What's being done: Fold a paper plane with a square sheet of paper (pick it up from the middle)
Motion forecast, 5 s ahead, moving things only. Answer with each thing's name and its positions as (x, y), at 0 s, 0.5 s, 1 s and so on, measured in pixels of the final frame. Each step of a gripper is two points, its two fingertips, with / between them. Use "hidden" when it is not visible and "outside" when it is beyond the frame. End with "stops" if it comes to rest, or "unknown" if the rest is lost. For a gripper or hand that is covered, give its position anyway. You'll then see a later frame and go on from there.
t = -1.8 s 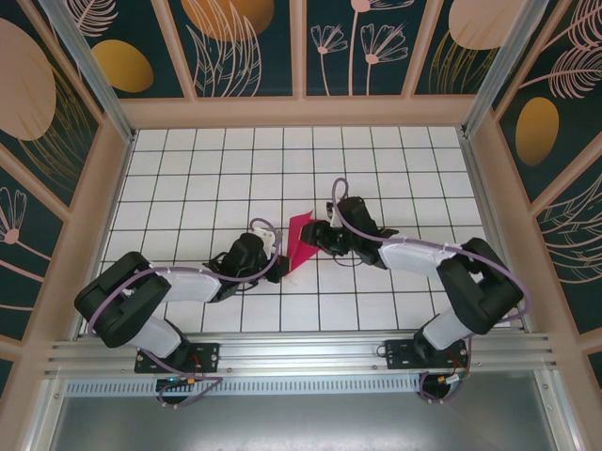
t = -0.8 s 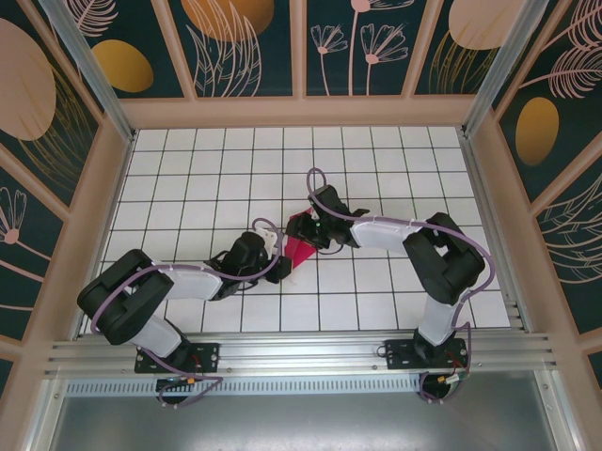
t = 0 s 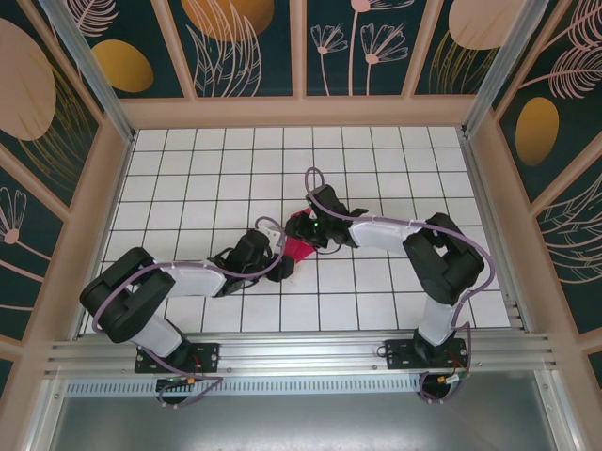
red folded paper: (302, 237) (303, 236) (303, 236) (303, 236) (313, 248) (316, 253) (317, 251) (317, 250) (319, 250) (323, 251) (325, 251)
robot's left gripper: (283, 260)/(293, 263) (283, 257)/(293, 261) (284, 258)/(290, 260) (288, 259)/(289, 259) (294, 268)/(294, 268) (297, 274)/(297, 274) (299, 271)/(301, 272) (299, 273)/(299, 273) (303, 273)/(303, 273) (308, 272)/(308, 272) (310, 272)/(310, 272)
robot's right gripper: (288, 232)/(299, 237) (287, 231)/(298, 236) (287, 232)/(298, 237) (287, 231)/(300, 237) (308, 223)/(320, 228) (310, 251)/(312, 251) (306, 250)/(308, 250) (310, 249)/(312, 250) (312, 246)/(314, 247) (315, 250)/(317, 251) (322, 246)/(325, 248)

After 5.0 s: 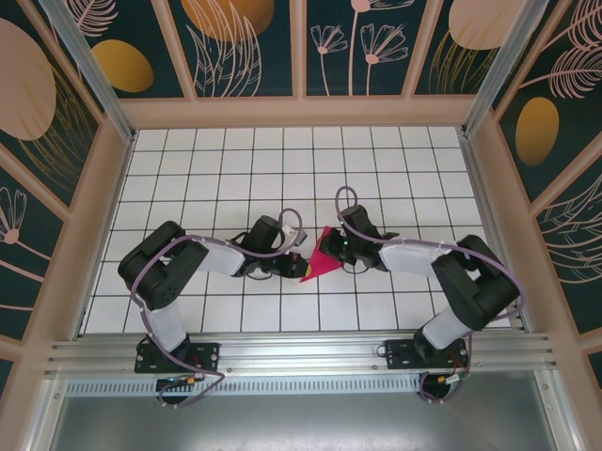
robot's left gripper: (310, 272)/(310, 272) (313, 272)/(313, 272) (313, 273)/(313, 273) (313, 272)/(313, 272) (313, 272)/(313, 272) (310, 270)/(315, 271) (309, 255)/(310, 255) (316, 264)/(318, 264) (312, 271)/(314, 272) (311, 274)/(312, 274) (298, 280)/(298, 280)

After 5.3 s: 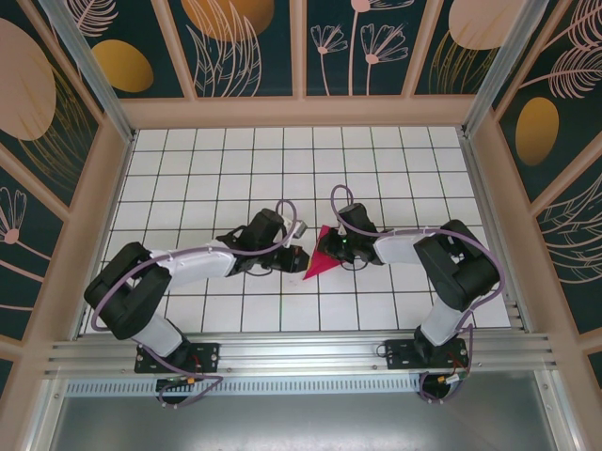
robot's left gripper: (309, 264)/(310, 264) (315, 270)/(316, 270) (312, 276)/(312, 276) (308, 281)/(308, 281) (292, 294)/(293, 294) (318, 256)/(319, 256) (306, 265)/(306, 265) (311, 264)/(311, 264) (311, 270)/(311, 270) stops

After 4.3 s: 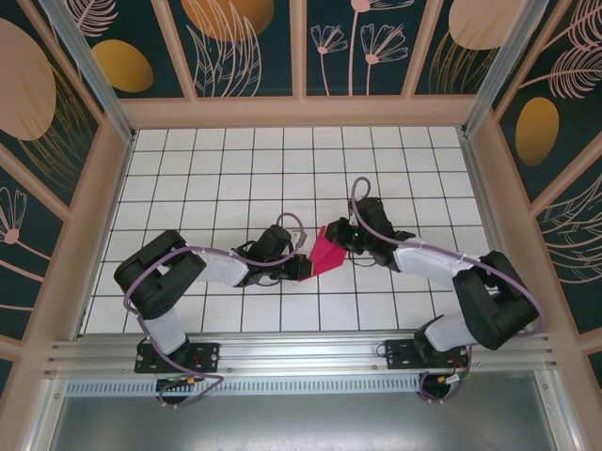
robot's right gripper: (326, 233)/(328, 234) (318, 256)/(318, 256) (324, 247)/(325, 247) (339, 233)/(339, 233) (355, 218)/(356, 219) (324, 242)/(325, 242) (314, 259)/(315, 259) (318, 255)/(319, 256) (344, 231)/(345, 231) (334, 225)/(336, 226) (324, 249)/(325, 249)

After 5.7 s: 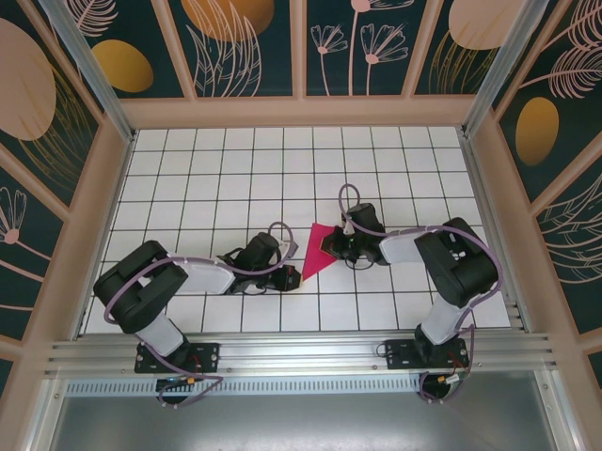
robot's left gripper: (300, 283)/(300, 283) (290, 283)/(290, 283) (312, 241)/(312, 241) (307, 246)/(307, 246) (307, 248)/(307, 248) (308, 248)/(308, 248) (310, 251)/(310, 251) (313, 237)/(315, 237) (315, 249)/(315, 249) (315, 253)/(315, 253) (316, 254)/(316, 254)
robot's right gripper: (322, 247)/(323, 247) (322, 241)/(324, 243) (341, 240)/(349, 246) (338, 248)/(347, 254) (336, 248)/(344, 255) (332, 246)/(340, 253) (337, 246)/(346, 254) (339, 247)/(348, 255) (336, 248)/(346, 257) (333, 248)/(342, 257) (330, 243)/(339, 252)

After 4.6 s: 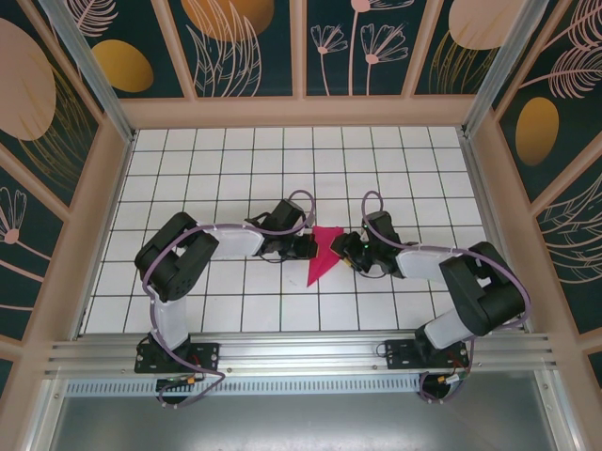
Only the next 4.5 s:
red folded paper: (325, 250) (323, 249) (322, 248) (321, 248) (321, 250) (324, 243) (330, 231) (326, 252) (320, 251) (320, 251)
robot's left gripper: (316, 253)/(316, 253) (316, 255)/(316, 255) (316, 255)/(316, 255) (315, 255)/(315, 255) (314, 256)/(314, 256) (311, 255)/(311, 255) (280, 226)/(283, 226) (222, 226)/(229, 223) (224, 231)/(232, 227) (273, 237)/(280, 235)
robot's right gripper: (332, 247)/(341, 256) (330, 242)/(340, 251) (325, 235)/(335, 243) (319, 244)/(329, 251) (322, 250)/(325, 253) (321, 246)/(321, 247) (332, 220)/(333, 220) (328, 246)/(329, 245) (294, 253)/(318, 246) (328, 255)/(328, 255)

